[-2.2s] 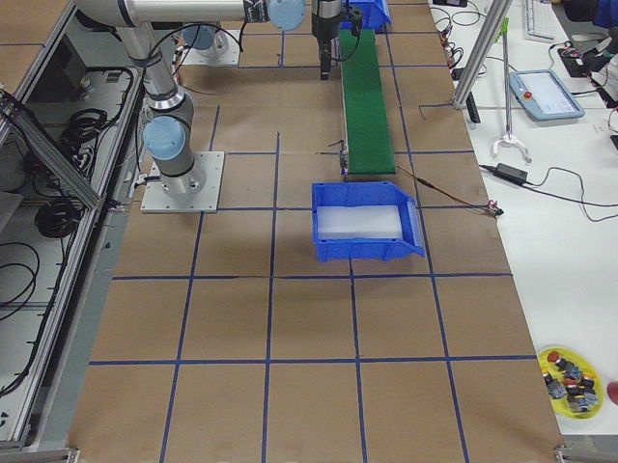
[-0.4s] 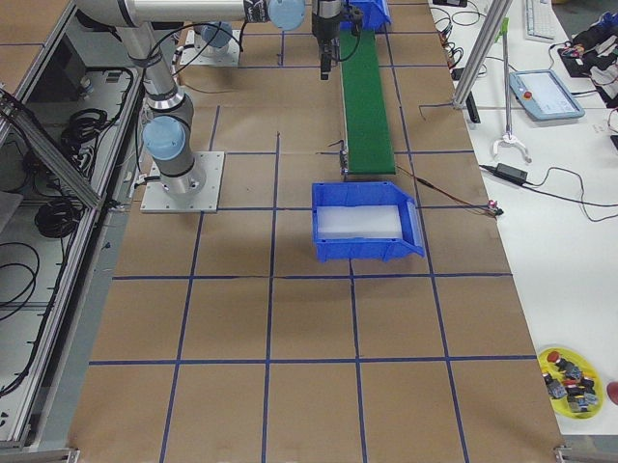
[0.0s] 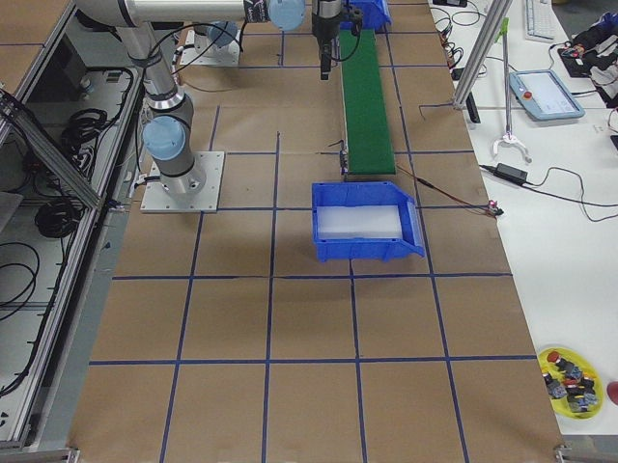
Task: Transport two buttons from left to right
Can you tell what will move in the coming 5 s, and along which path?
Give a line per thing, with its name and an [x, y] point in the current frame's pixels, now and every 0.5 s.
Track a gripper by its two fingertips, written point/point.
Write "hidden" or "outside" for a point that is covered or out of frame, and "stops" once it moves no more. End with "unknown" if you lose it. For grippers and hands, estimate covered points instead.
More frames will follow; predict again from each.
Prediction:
robot's left gripper: outside outside outside/[339, 8] [334, 10]/[335, 19] [334, 10]/[335, 19] [338, 9]/[338, 13] outside outside [358, 3]/[360, 6] [363, 36]/[365, 41] [359, 47]/[361, 53]

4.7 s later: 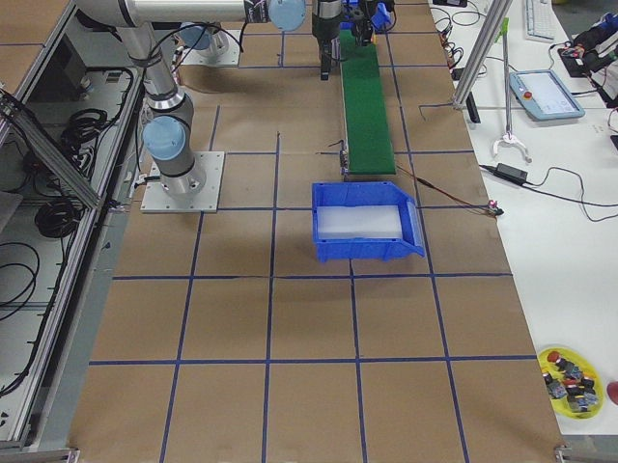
yellow-capped push button: [365, 40] [360, 46] [359, 51] [360, 55] [360, 59] [360, 63] [361, 66] [361, 71] [362, 74] [362, 78] [363, 82]
robot's left gripper: [362, 42]/[364, 48] [357, 48]/[359, 54] [357, 41]/[361, 52] [359, 10]/[365, 22] outside outside outside outside outside/[357, 7] [354, 8]/[355, 17] [355, 10]/[356, 17]

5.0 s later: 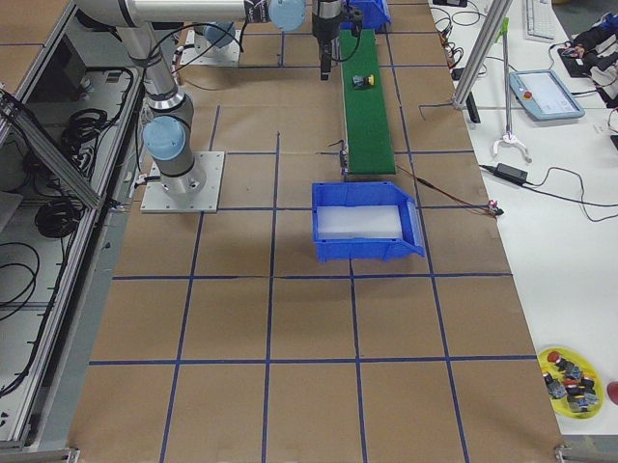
yellow-capped push button: [363, 82] [363, 86] [364, 90] [364, 94] [365, 98] [365, 102] [366, 107] [367, 111] [367, 116] [368, 120] [368, 125]
robot's left gripper: [355, 10]/[356, 17] [357, 8]/[358, 12] outside outside outside [361, 22]/[363, 27] [358, 40]/[360, 45] [359, 29]/[364, 40] [356, 1]/[359, 12] outside outside
robot's right gripper: [323, 61]/[324, 80] [324, 61]/[324, 80] [324, 61]/[324, 80] [324, 61]/[324, 79] [324, 61]/[324, 80] [324, 61]/[324, 80] [324, 61]/[324, 80] [324, 61]/[325, 80] [327, 63]/[328, 82] [339, 70]/[341, 88] [365, 87]/[369, 106]

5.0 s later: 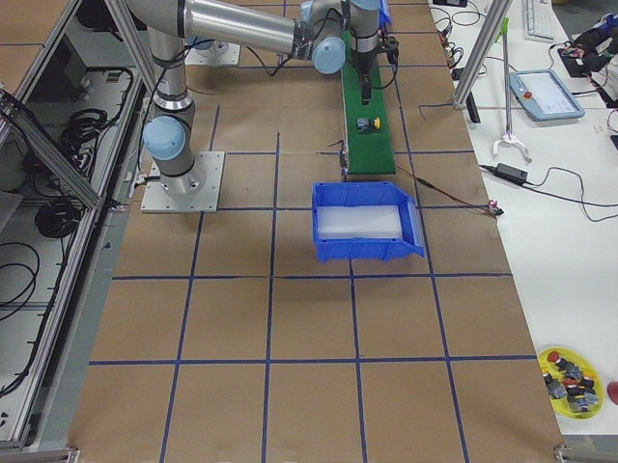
yellow-capped push button: [368, 124] [369, 129] [370, 134] [372, 139] [375, 144] [373, 157] [363, 186] [352, 204] [345, 215] [344, 218] [343, 221]
red-capped push button: hidden hidden hidden hidden hidden hidden [364, 78] [365, 82] [365, 86] [366, 89] [367, 93]
robot's right gripper: [363, 86]/[366, 105] [372, 106]/[376, 124] [367, 122]/[370, 140] [366, 130]/[368, 146] [373, 140]/[373, 147] [371, 155]/[372, 165] [359, 185]/[361, 196] [347, 206]/[349, 217] [341, 217]/[343, 227] [338, 219]/[341, 230] [339, 208]/[344, 231]

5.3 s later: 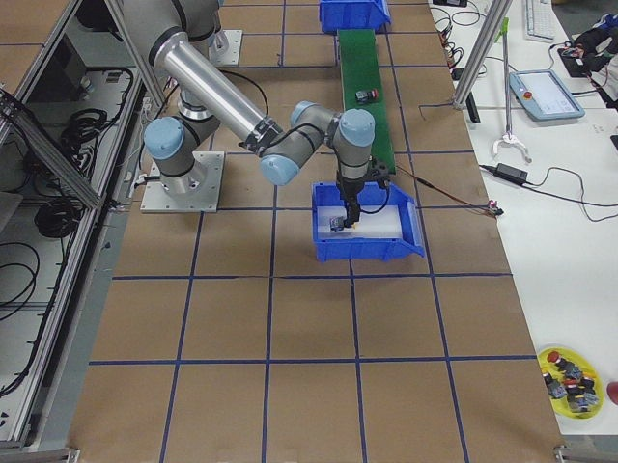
red-capped push button: [367, 95] [367, 100] [368, 105] [368, 109] [369, 114] [369, 119] [370, 123] [373, 125] [376, 127] [379, 136] [382, 167]
robot's right gripper: [344, 200]/[350, 223] [361, 156]/[364, 179] [363, 89]/[366, 108] [355, 75]/[358, 93] [354, 83]/[355, 103] [366, 100]/[368, 119] [368, 114]/[370, 133] [364, 123]/[366, 140] [367, 126]/[368, 134] [374, 134]/[374, 144] [381, 174]/[382, 185]

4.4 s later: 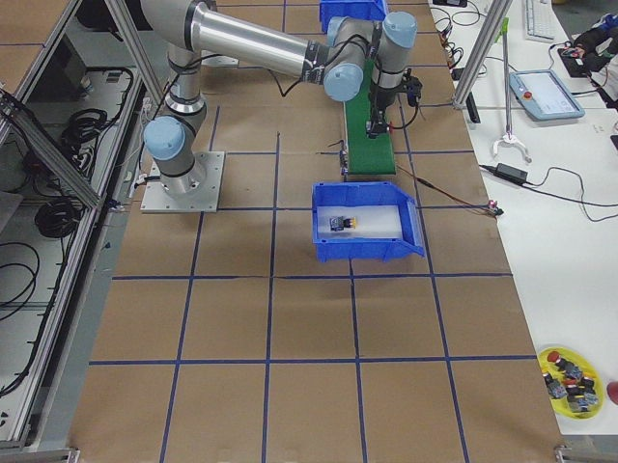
red-capped push button: [379, 128] [381, 160] [384, 191] [384, 215] [378, 225] stops
robot's right gripper: [371, 128]/[372, 137] [379, 165]/[380, 176] [381, 197]/[383, 208] [375, 215]/[377, 226] [368, 224]/[370, 235] [371, 213]/[375, 237] [389, 189]/[395, 213] [393, 118]/[394, 139] [354, 51]/[355, 70] [320, 49]/[322, 67] [311, 54]/[312, 72]

